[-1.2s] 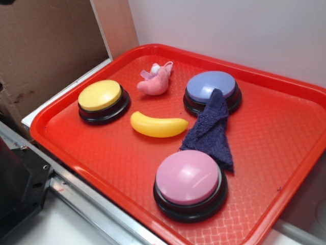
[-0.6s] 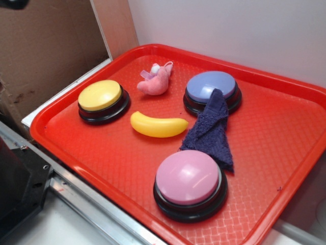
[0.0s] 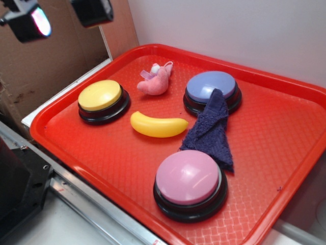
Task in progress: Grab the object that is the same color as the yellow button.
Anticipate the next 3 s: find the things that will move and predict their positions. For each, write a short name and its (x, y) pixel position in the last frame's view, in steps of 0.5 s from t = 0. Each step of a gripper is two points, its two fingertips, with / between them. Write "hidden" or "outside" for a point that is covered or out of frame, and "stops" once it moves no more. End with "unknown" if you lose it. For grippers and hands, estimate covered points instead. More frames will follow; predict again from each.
yellow toy banana: (158, 126) (158, 126) (158, 126) (158, 126) (154, 129) (143, 102) (114, 44)
robot's right gripper: (54, 38)/(103, 25) (100, 82)/(140, 54) (126, 116)/(159, 89) (136, 140)/(166, 114) (142, 143)/(163, 125) (126, 108)/(152, 98) (115, 53)/(144, 55)

